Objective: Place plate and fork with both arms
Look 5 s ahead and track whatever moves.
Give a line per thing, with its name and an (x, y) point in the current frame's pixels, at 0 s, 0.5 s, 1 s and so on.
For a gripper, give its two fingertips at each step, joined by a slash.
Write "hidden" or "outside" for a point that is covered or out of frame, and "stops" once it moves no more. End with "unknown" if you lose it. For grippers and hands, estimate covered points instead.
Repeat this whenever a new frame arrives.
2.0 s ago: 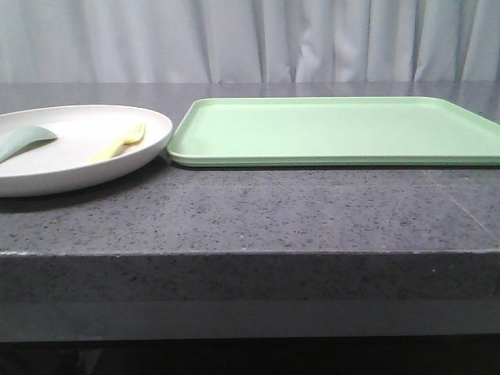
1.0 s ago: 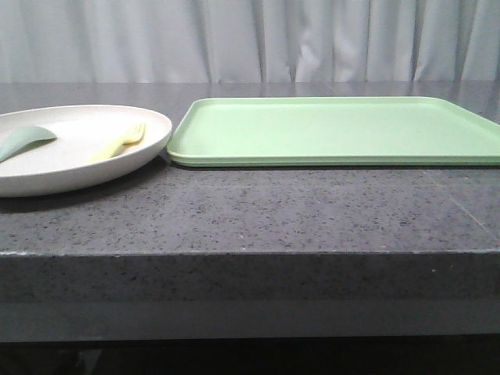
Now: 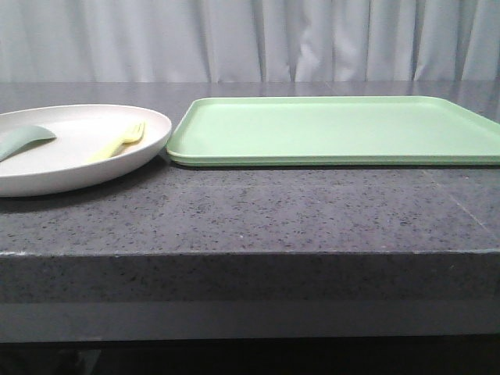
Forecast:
pale pink plate: (73, 148) (73, 148) (73, 148) (73, 148) (73, 148) (72, 148) (64, 148) (71, 129) (78, 103) (103, 69) (247, 71)
yellow fork: (119, 143) (119, 143) (119, 143) (119, 143) (119, 143) (116, 143) (102, 142) (113, 124) (127, 100) (161, 68) (295, 70)
grey-green spoon: (23, 141) (23, 141) (23, 141) (23, 141) (23, 141) (21, 141) (14, 138) (21, 121) (28, 98) (59, 66) (203, 70)
robot's left gripper: outside outside outside outside outside outside outside outside outside outside (162, 68)/(163, 67)

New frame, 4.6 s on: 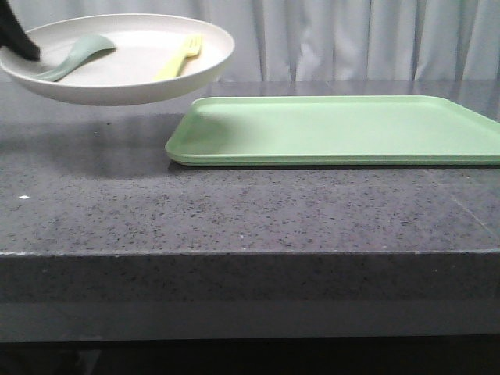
pale pink plate: (117, 59) (262, 76) (348, 108) (347, 114) (346, 118) stops
yellow fork: (179, 58) (308, 76) (387, 110) (386, 114) stops
grey-green spoon: (77, 56) (217, 76) (298, 108) (299, 111) stops
robot's left gripper: (17, 54)/(19, 53) (183, 74)/(185, 73) (253, 104)/(255, 103) (252, 108)/(256, 106) (242, 77)/(266, 64) (227, 14)/(227, 14) outside outside outside outside outside

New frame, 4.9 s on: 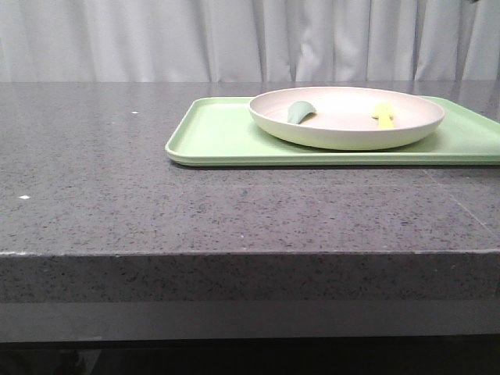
yellow fork: (384, 118) (384, 118) (383, 116) (382, 113) (380, 110) (440, 72) (469, 97) (469, 122) (468, 129) stops
robot's right gripper: outside (359, 45)/(409, 57) (355, 105)/(403, 115) (365, 111)/(394, 117) (376, 114)/(384, 116) (419, 45)/(428, 46) (467, 96)/(476, 97) (457, 105)/(483, 108) (493, 17)/(495, 17) outside outside

